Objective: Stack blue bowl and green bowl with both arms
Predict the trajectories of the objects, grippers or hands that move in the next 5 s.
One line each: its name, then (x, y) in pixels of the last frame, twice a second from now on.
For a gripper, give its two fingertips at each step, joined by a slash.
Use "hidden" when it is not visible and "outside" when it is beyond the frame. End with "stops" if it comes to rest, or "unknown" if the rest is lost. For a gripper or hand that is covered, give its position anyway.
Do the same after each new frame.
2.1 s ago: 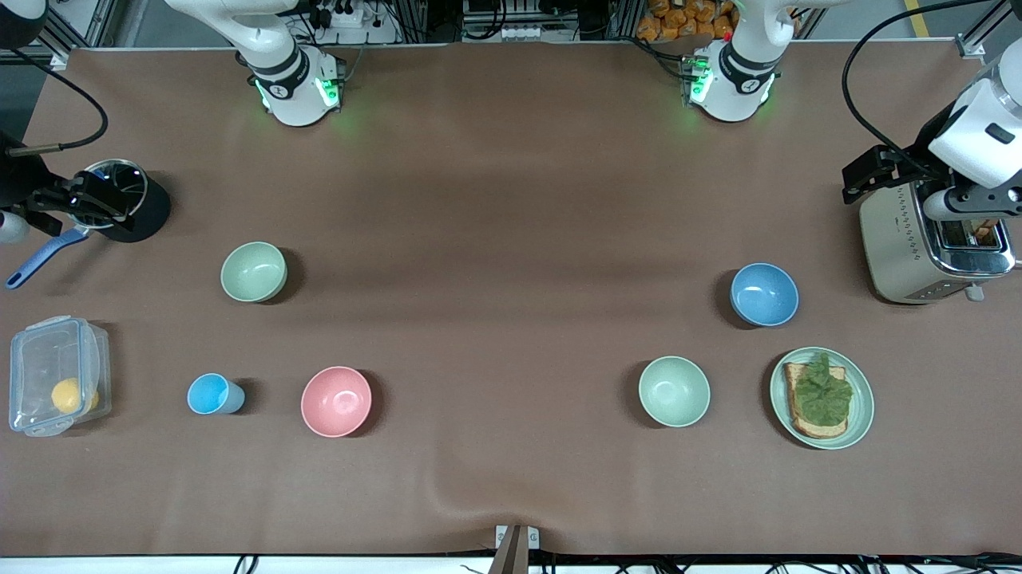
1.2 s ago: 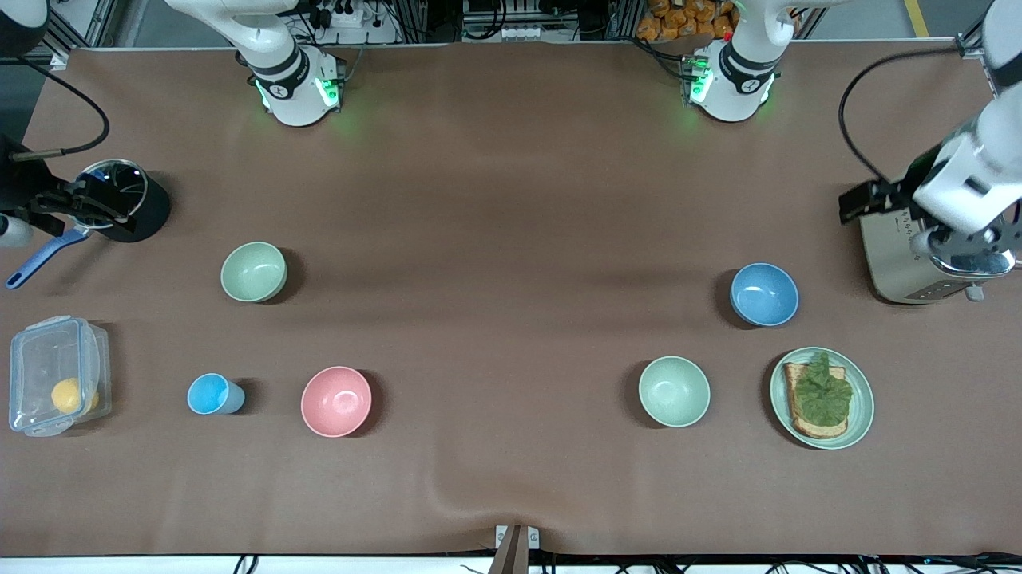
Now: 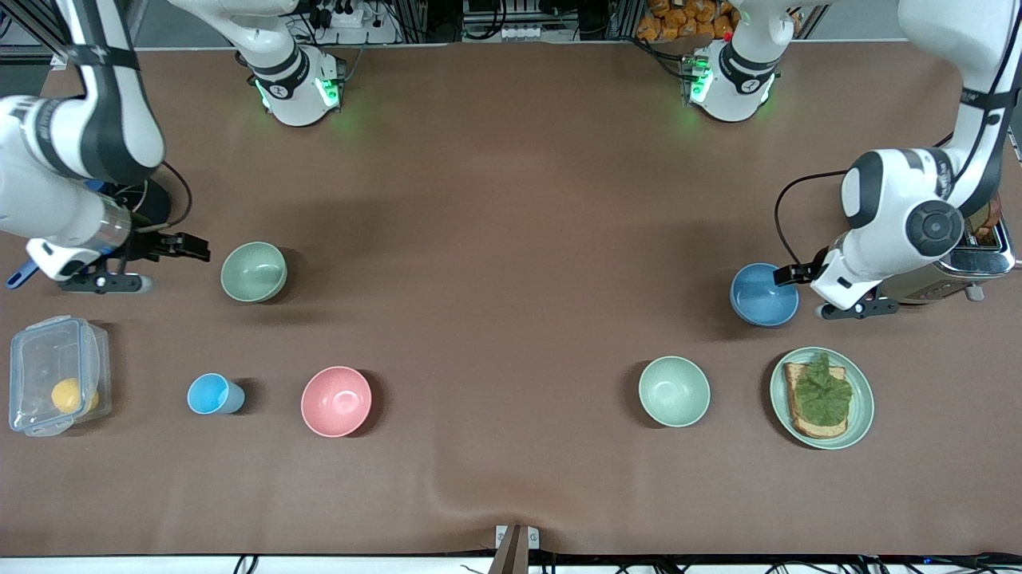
green bowl: (254, 273) (254, 273) (254, 273) (256, 273) (263, 272) (269, 271) (306, 271) (384, 269) (457, 264) (503, 255) (529, 246)
blue bowl: (763, 295) (763, 295) (763, 294) (760, 296) (751, 301) (737, 306) (724, 307) (713, 305) stops
robot's left gripper: (781, 284)/(825, 278) (778, 287)/(820, 281) (782, 287)/(804, 284) (788, 289)/(791, 288) (777, 302)/(779, 302) (770, 306)/(772, 306) (753, 305)/(756, 305) stops
robot's right gripper: (160, 257)/(207, 257) (185, 258)/(228, 256) (199, 271)/(235, 268) (224, 275)/(242, 274) (233, 275)/(234, 275) (233, 269)/(235, 269) (278, 263)/(280, 263) (364, 256)/(365, 257) (435, 248)/(436, 249) (483, 237)/(484, 238) (509, 227)/(510, 228)

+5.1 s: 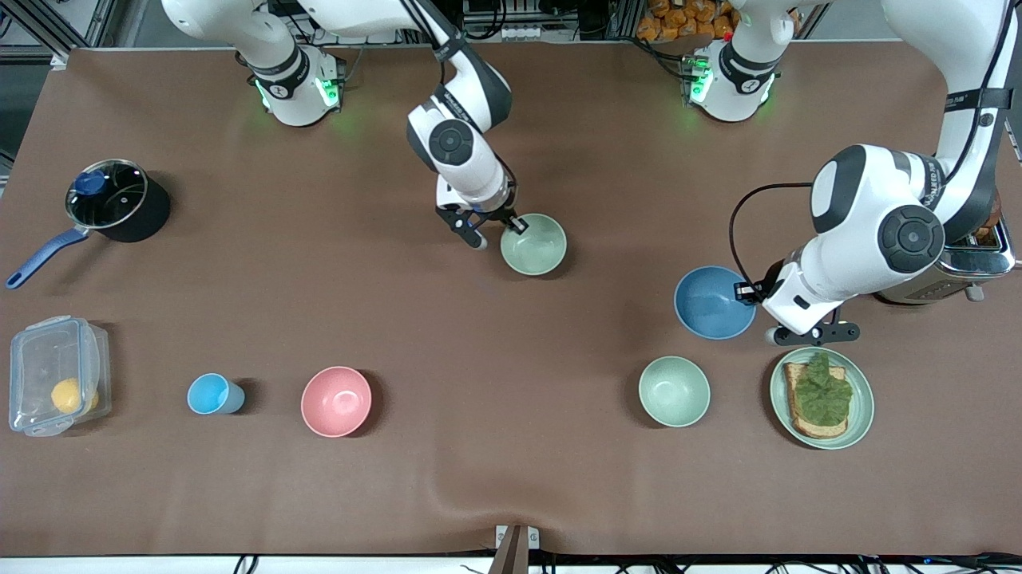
blue bowl: (714, 303) (710, 300) (690, 292) (655, 280) (616, 266) (589, 252) (564, 241) (544, 235) (535, 233) stops
robot's left gripper: (747, 301)/(750, 301) (744, 300)/(747, 300) (731, 293)/(734, 292) (693, 279)/(696, 278) (647, 263)/(650, 262) (618, 245)/(620, 244) (595, 235)/(597, 234) (573, 229)/(575, 229) (562, 228)/(565, 228) stops
robot's right gripper: (513, 226)/(515, 227) (514, 230)/(516, 232) (497, 221)/(521, 244) (473, 228)/(495, 261) (469, 239)/(484, 275) (481, 244)/(491, 281) (486, 245)/(494, 282) stops

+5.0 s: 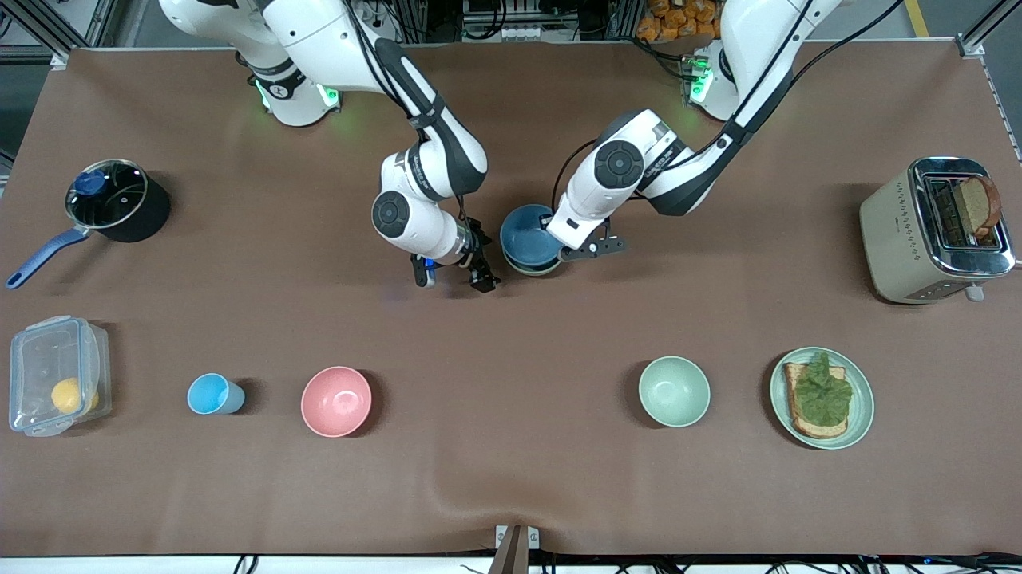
robot's left gripper: (560, 231)/(562, 231) (564, 237)/(566, 236) (563, 239)/(565, 239) (555, 246)/(570, 243) (547, 261)/(588, 251) (616, 275)/(662, 260) (670, 281)/(720, 262) (770, 274)/(829, 264) (831, 250)/(896, 241) (851, 236)/(917, 227) (864, 225)/(931, 216)
robot's right gripper: (489, 244)/(497, 281) (489, 243)/(497, 281) (490, 243)/(498, 280) (491, 242)/(499, 279) (491, 242)/(499, 279) (479, 236)/(492, 273) (422, 231)/(440, 269) (313, 230)/(340, 267) (203, 243)/(239, 273) (124, 245)/(170, 260) (87, 242)/(144, 248)

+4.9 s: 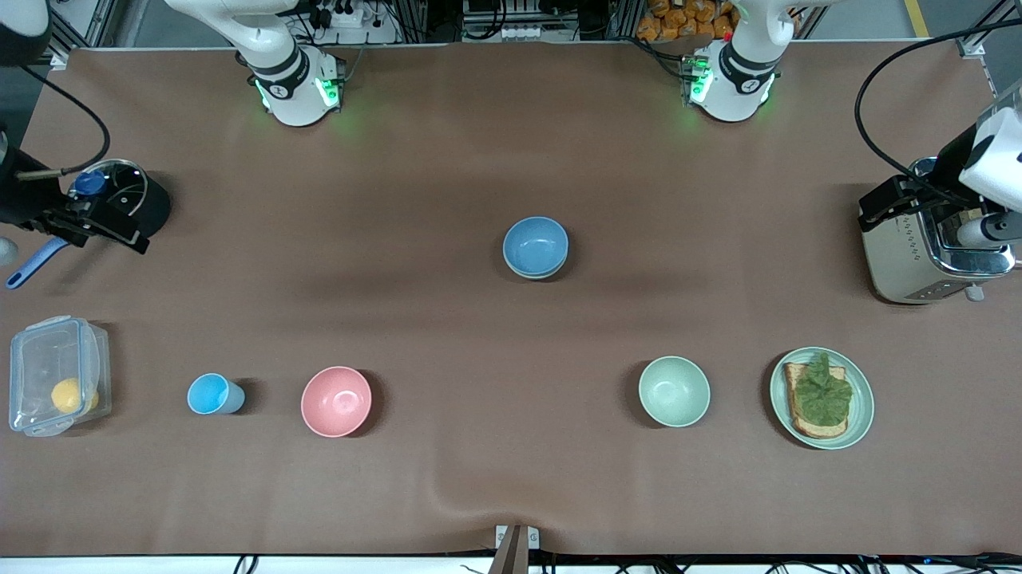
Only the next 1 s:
robot's left gripper: (864, 227)/(930, 218) (867, 210)/(935, 202) (858, 203)/(927, 197)
robot's right gripper: (89, 243)/(144, 249) (79, 240)/(139, 243) (65, 232)/(127, 234)

